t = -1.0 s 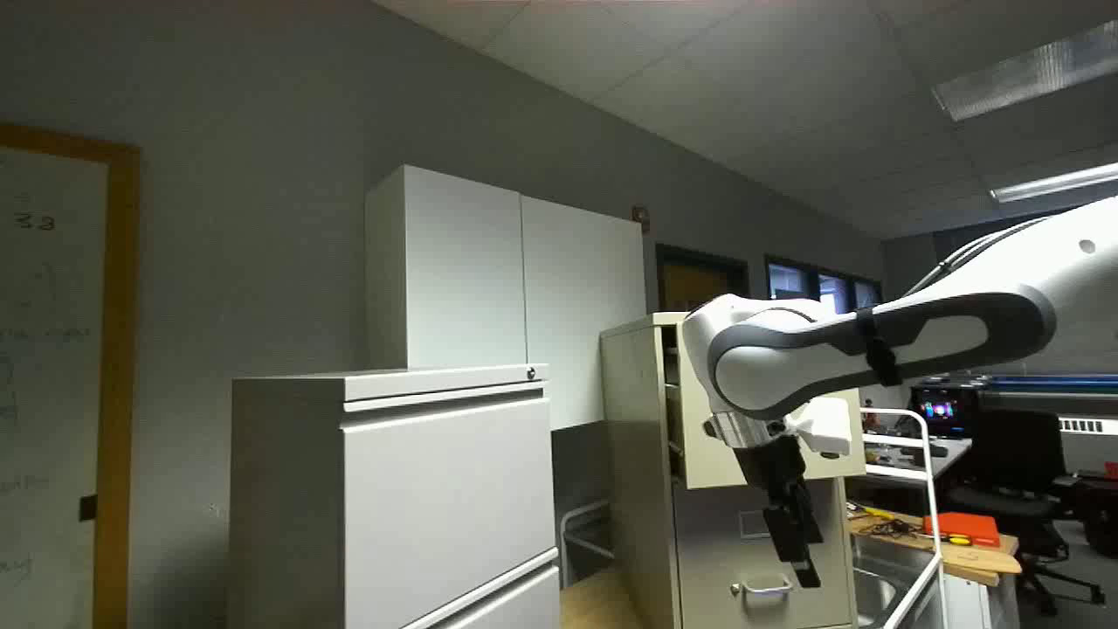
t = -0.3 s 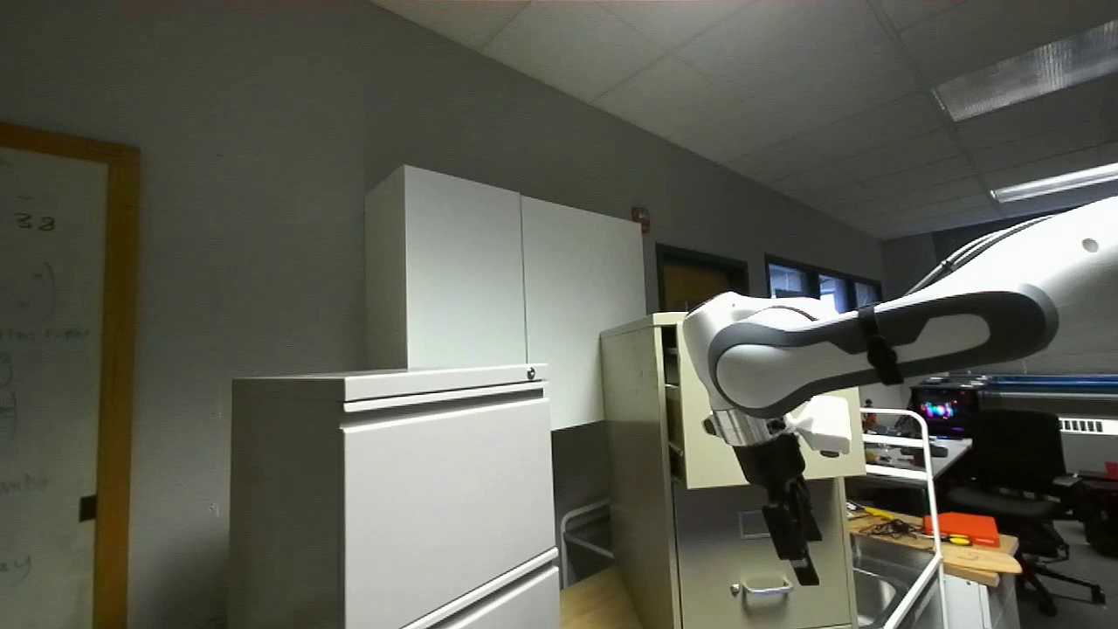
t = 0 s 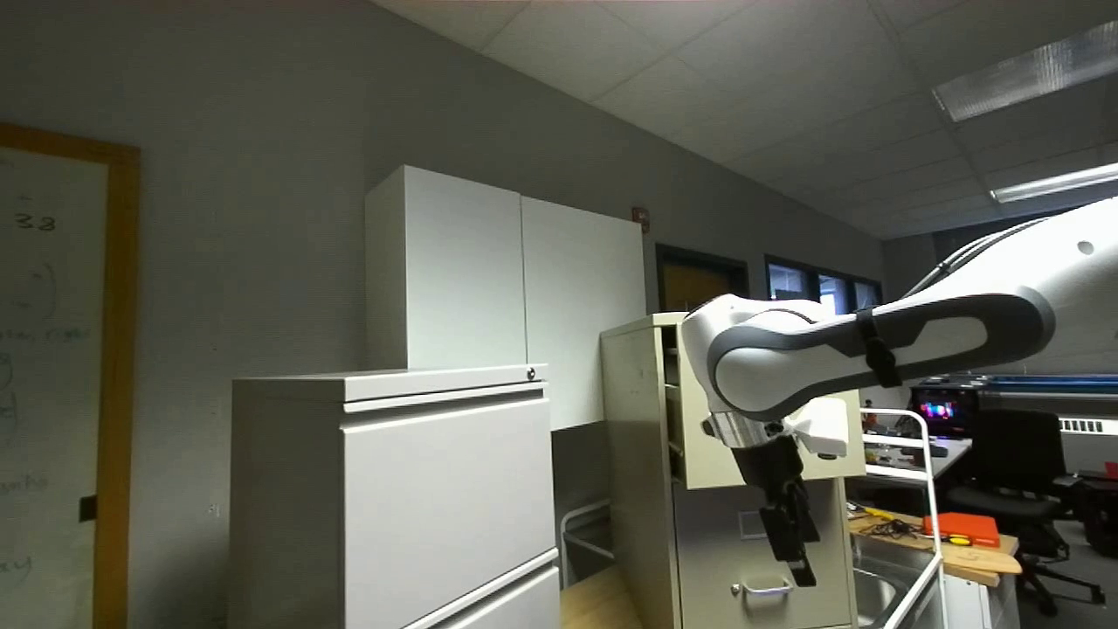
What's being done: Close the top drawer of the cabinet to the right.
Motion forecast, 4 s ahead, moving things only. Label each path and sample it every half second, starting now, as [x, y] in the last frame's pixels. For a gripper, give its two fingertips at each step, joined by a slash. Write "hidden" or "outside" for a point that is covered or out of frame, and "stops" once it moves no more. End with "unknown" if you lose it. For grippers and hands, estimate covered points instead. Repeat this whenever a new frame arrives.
gripper: [812, 542]/[808, 583] [773, 503]/[763, 545] [729, 456]/[721, 473] [731, 413]/[731, 413] [734, 391]/[734, 391] [718, 386]/[717, 386] [711, 386]/[711, 387] [708, 387]/[708, 387] [698, 385]/[698, 386]

